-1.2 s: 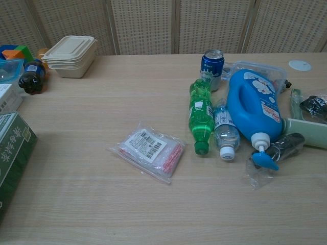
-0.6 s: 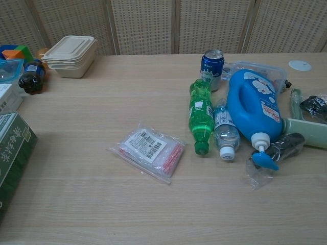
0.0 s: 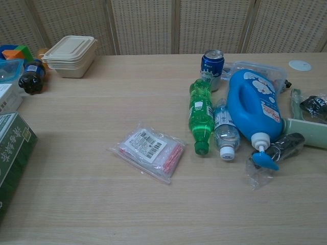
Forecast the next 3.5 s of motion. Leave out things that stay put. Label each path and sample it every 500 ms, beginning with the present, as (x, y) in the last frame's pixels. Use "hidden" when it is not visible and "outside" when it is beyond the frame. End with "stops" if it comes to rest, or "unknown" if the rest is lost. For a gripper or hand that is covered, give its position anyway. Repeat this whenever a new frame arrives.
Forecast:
black item in clear plastic bag: (315, 106) (315, 106) (315, 106) (315, 107) (317, 109) (320, 105) (320, 73) (324, 24)

